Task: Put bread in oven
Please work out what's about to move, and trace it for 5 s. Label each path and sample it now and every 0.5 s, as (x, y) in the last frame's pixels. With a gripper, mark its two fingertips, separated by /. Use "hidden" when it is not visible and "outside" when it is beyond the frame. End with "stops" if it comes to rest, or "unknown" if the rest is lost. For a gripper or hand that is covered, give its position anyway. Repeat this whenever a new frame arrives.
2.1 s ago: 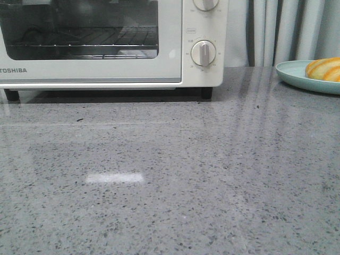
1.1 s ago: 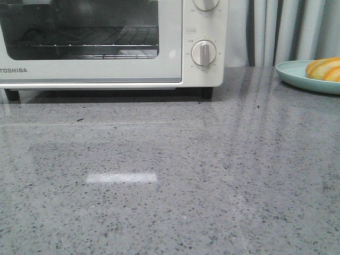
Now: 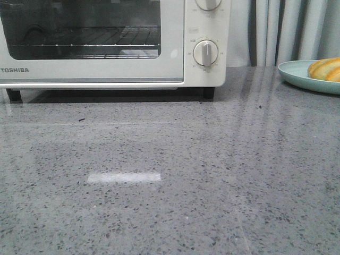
oven door with glass window: (88, 37) (88, 37) (88, 37) (88, 37) (88, 37) (88, 37) (88, 54) (88, 72) (88, 91) (88, 107) (88, 107)
wire oven rack: (91, 38) (91, 38) (91, 38) (91, 38) (91, 38) (91, 38) (91, 39) (91, 40) (91, 44) (90, 50) (90, 50)

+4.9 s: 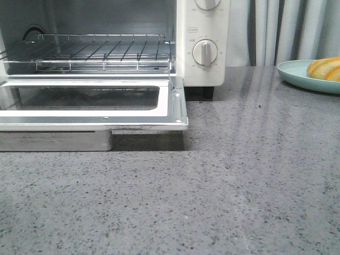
golden croissant bread: (329, 70) (329, 70) (322, 60) hidden hidden (68, 32) (93, 35) stops
right gripper: outside (329, 68)/(339, 65) (325, 69)/(338, 64) outside outside (90, 46)/(103, 36) (106, 48)/(122, 38) (93, 44)/(143, 27) outside outside outside

